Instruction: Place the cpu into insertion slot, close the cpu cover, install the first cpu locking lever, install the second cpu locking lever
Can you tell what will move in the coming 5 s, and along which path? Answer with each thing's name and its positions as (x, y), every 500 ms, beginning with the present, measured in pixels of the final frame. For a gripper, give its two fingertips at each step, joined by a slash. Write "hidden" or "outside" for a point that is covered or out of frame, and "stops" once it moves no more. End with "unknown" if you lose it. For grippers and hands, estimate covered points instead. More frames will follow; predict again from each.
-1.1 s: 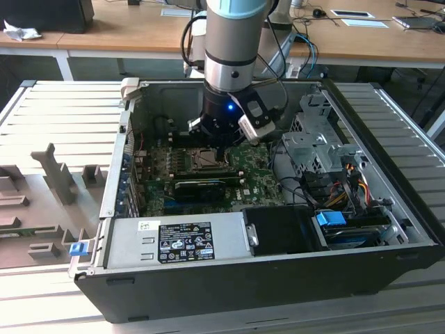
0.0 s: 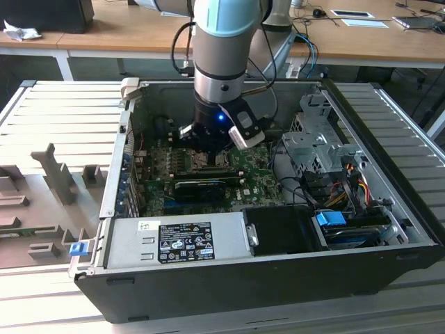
gripper: (213, 169)/(213, 169) (205, 172)/(204, 172) (204, 174)/(203, 174) (203, 176)/(203, 176) (201, 177)/(201, 178) (200, 175)/(200, 175) (198, 166)/(198, 166) (199, 164)/(199, 165) (207, 166)/(206, 166) (203, 171)/(203, 172) (201, 175)/(201, 175)

